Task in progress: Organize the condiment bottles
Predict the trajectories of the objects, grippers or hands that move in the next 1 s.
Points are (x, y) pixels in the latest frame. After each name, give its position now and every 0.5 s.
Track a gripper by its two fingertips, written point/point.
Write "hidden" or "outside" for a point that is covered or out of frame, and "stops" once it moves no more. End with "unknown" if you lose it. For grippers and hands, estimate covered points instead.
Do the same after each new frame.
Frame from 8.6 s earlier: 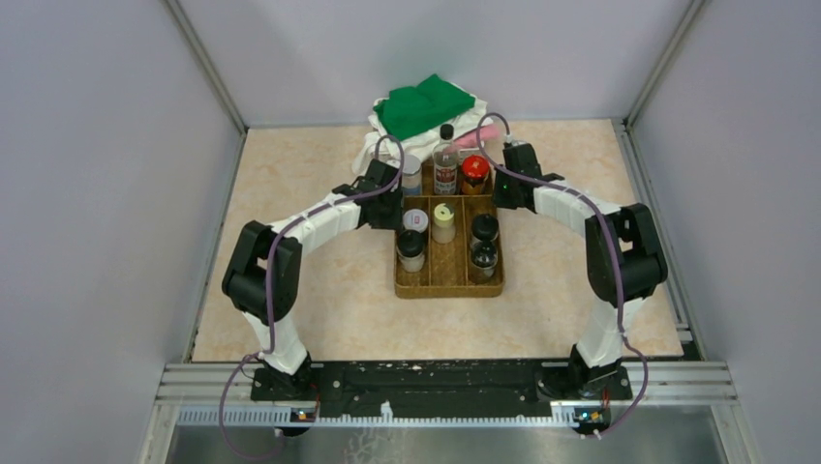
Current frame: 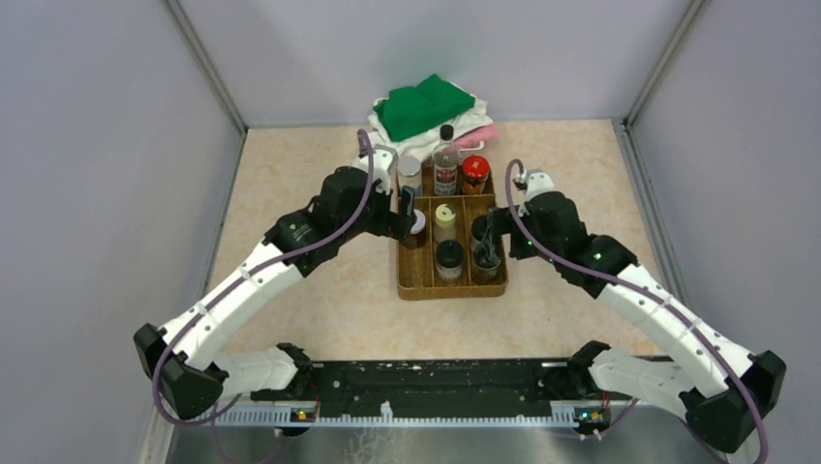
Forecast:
robot's left gripper: (377, 204)/(414, 217) (321, 205)/(362, 208) (318, 225)/(358, 227)
robot's right gripper: (486, 239)/(523, 232) (530, 230)/(574, 229) (523, 240)/(566, 236)

